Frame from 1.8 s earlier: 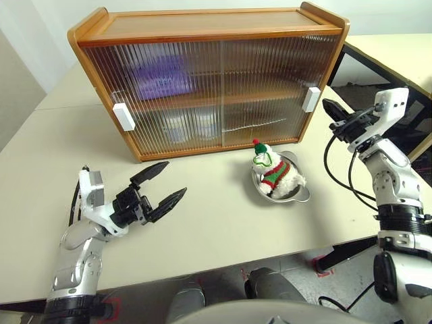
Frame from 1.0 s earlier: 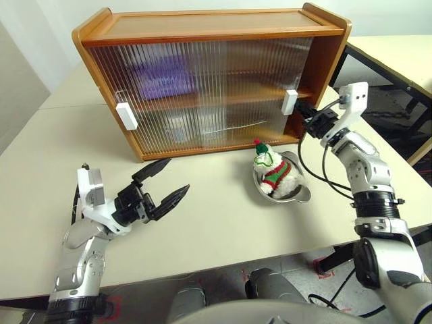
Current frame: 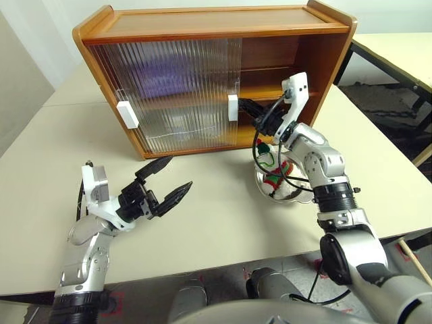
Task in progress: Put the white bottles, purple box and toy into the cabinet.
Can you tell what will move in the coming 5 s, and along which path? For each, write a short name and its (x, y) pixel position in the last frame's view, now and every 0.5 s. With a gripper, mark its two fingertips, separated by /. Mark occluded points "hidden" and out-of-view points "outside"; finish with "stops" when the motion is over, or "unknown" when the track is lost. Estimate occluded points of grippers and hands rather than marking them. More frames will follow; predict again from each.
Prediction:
ribbed glass sliding door: (184, 94) (196, 93) (198, 93) (197, 94) (196, 94) (196, 94) (194, 94) (189, 94) stops
white plush toy with green hat: (277, 172) (287, 173) (288, 173) (288, 173) (287, 173) (294, 129) (300, 81) (299, 64) (296, 62) stops
steel bowl with ear handles: (281, 178) (289, 180) (290, 181) (289, 181) (288, 182) stops
left gripper: (173, 156)/(192, 181) (177, 149)/(197, 175) (179, 147)/(198, 173) (179, 147)/(198, 173) (180, 146)/(198, 172) (180, 145)/(198, 170) (179, 143)/(198, 168) (181, 143)/(201, 168) stops
right gripper: (237, 101)/(238, 99) (285, 140)/(294, 126) (291, 155)/(301, 140) (286, 164)/(296, 151) (282, 173)/(292, 162) (293, 127)/(300, 122) (301, 80)/(308, 76) (299, 64)/(306, 60) (287, 66)/(309, 57) (280, 68)/(312, 55) (281, 66)/(313, 51)

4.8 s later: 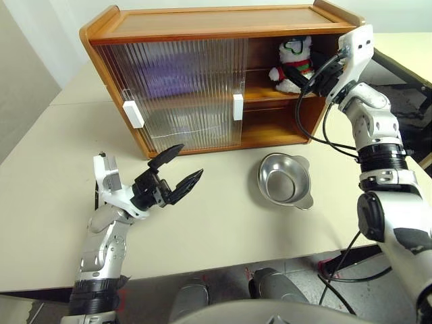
ribbed glass sliding door: (190, 94) (190, 94) (190, 94) (192, 94) (196, 94) (198, 92) (197, 92) (196, 92) (198, 93) (200, 93) (195, 93)
white plush toy with green hat: (294, 62) (292, 65) (289, 68) (289, 69) (292, 71) (294, 70) (295, 69) (294, 69) (295, 70) (297, 71) (293, 69)
steel bowl with ear handles: (285, 180) (285, 180) (285, 180) (286, 180) (289, 181) (289, 181) (289, 181) (289, 181) (289, 181) (288, 175) (286, 144)
right gripper: (281, 66)/(313, 53) (282, 65)/(313, 49) (283, 64)/(313, 46) (289, 83)/(311, 67) (304, 132)/(309, 129) (325, 149)/(337, 140) (318, 169)/(327, 167) (305, 159)/(309, 162) (299, 159)/(302, 162) (298, 156)/(300, 158) (302, 132)/(304, 134)

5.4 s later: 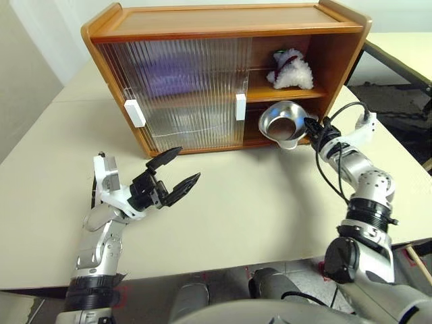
ribbed glass sliding door: (192, 93) (191, 93) (191, 93) (191, 93) (189, 94) (187, 95) (191, 94) (192, 93) (192, 93) (194, 93) (210, 92)
steel bowl with ear handles: (285, 124) (279, 119) (272, 119) (267, 120) (267, 121) (264, 121) (268, 121) (269, 121) stops
left gripper: (182, 147)/(200, 173) (182, 146)/(200, 171) (184, 144)/(203, 170) (184, 144)/(203, 169) (184, 145)/(203, 171) (180, 146)/(198, 171) (176, 145)/(195, 170) stops
right gripper: (304, 118)/(305, 121) (298, 117)/(299, 119) (290, 118)/(292, 120) (284, 108)/(288, 120) (288, 115)/(288, 122) (256, 139)/(258, 137) (228, 121)/(230, 119) (229, 111)/(231, 110) (234, 110)/(236, 109) (229, 107)/(231, 105) (242, 105)/(244, 103)

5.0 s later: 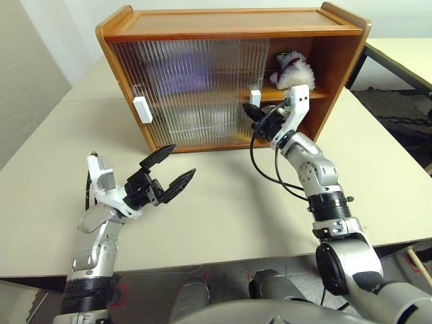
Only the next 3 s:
ribbed glass sliding door: (210, 92) (239, 91) (268, 89) (280, 89) stops
left gripper: (175, 144)/(196, 169) (177, 144)/(197, 168) (178, 143)/(197, 167) (178, 144)/(197, 168) (159, 147)/(181, 167) (113, 154)/(142, 164) (83, 160)/(115, 162)
right gripper: (242, 105)/(244, 103) (267, 102)/(270, 100) (293, 102)/(295, 100) (306, 103)/(308, 101) (318, 112)/(325, 110) (337, 133)/(354, 131) (350, 144)/(373, 142)

